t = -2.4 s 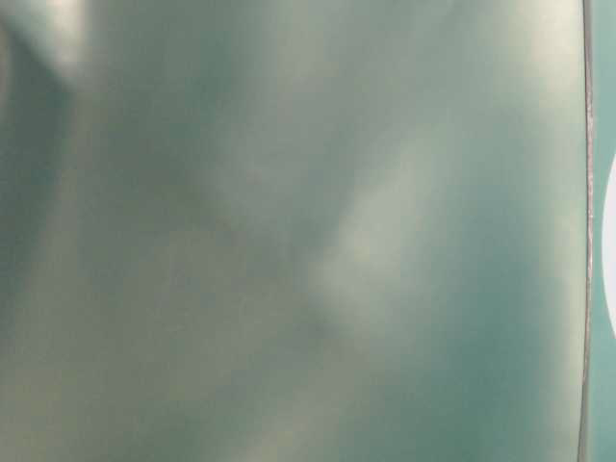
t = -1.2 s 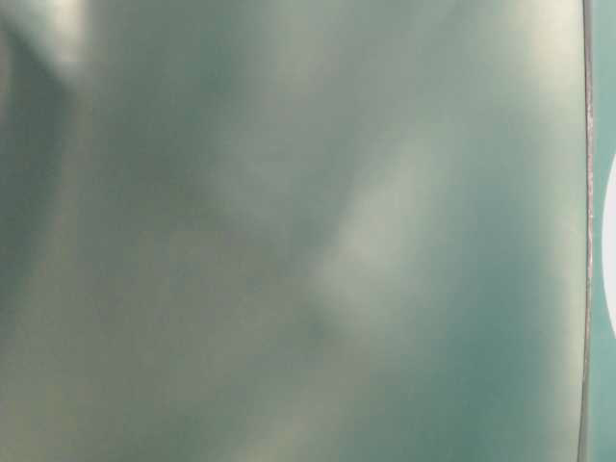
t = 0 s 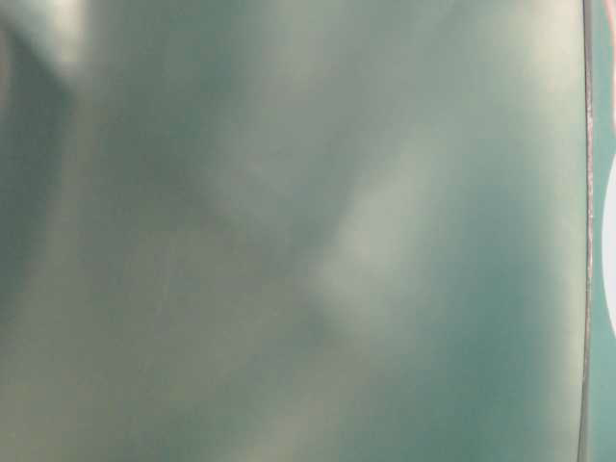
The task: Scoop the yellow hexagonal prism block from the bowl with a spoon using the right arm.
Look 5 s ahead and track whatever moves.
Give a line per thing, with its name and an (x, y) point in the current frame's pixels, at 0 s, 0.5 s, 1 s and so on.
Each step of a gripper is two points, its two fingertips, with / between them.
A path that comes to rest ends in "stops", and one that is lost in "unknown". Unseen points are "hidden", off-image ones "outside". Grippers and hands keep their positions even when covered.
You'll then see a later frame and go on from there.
red spoon: (611, 19) (558, 65) (582, 97) (599, 110) hidden hidden hidden (594, 244) (512, 233) (410, 220) (328, 210)
black robot gripper: outside (523, 37)/(529, 26) (553, 86)/(557, 78) (581, 103)/(584, 95) (595, 140)/(597, 133) (607, 183)/(608, 175) (610, 219)/(611, 211) (578, 227)/(582, 218) (492, 212)/(501, 204) (394, 192)/(407, 185) (314, 176)/(331, 169)

